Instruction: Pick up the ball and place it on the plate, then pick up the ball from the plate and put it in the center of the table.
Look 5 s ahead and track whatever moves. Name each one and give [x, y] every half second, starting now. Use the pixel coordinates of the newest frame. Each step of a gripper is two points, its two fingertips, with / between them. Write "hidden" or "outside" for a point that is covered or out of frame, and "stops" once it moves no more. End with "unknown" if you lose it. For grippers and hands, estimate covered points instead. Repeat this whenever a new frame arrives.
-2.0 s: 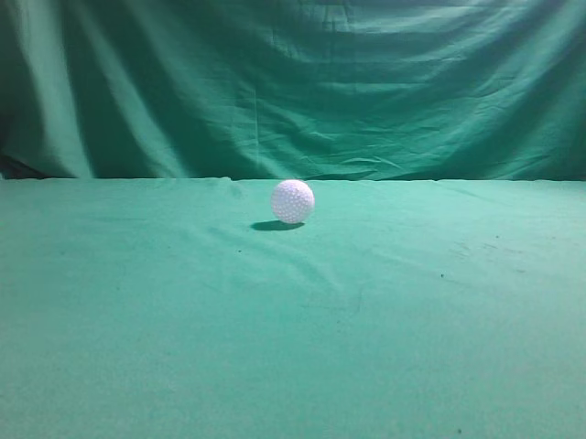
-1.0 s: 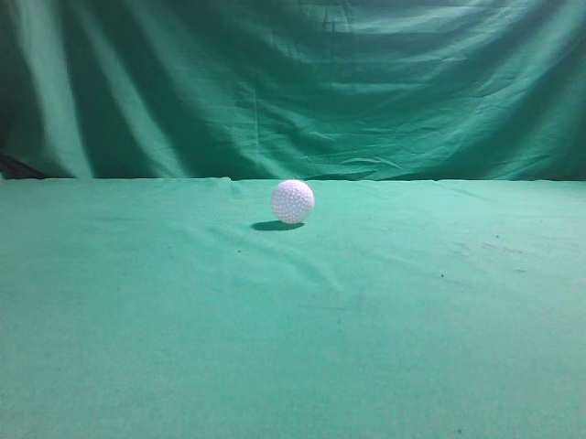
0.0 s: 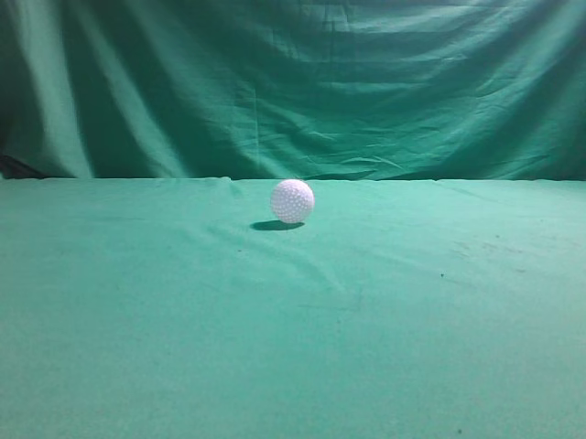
white dimpled ball: [292, 201] [292, 201] [292, 201] [292, 201] [292, 201] [290, 201] [284, 190] [271, 128] [220, 10] hidden hidden
left gripper: outside outside [187, 83]/[202, 73] [219, 118]/[249, 110] [253, 161]/[304, 157] [264, 196]/[312, 197] [271, 200]/[301, 201] [273, 172]/[303, 171] outside outside outside

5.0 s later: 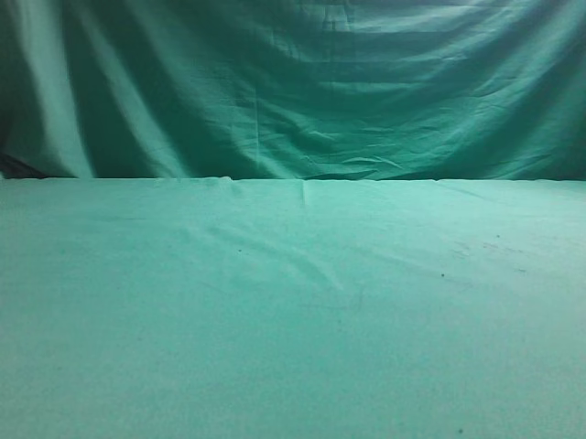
white dimpled ball: hidden hidden hidden hidden hidden hidden hidden hidden [65, 214] [169, 219] [268, 224]

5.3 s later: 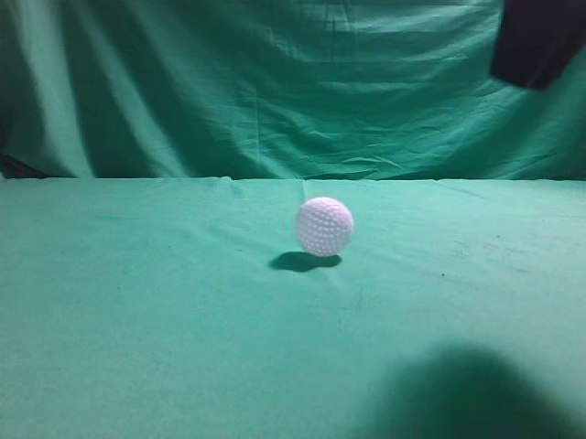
white dimpled ball: [324, 227] [360, 228] [373, 228] [369, 211] [335, 196] [286, 188] [270, 201] stops
right gripper: [508, 80]/[537, 85] [385, 158]/[453, 157] [332, 223]/[417, 216] [332, 235]/[398, 230] [305, 219]/[355, 217] [259, 207]/[305, 207] [242, 217]/[289, 216] [217, 181]/[292, 179] outside outside outside

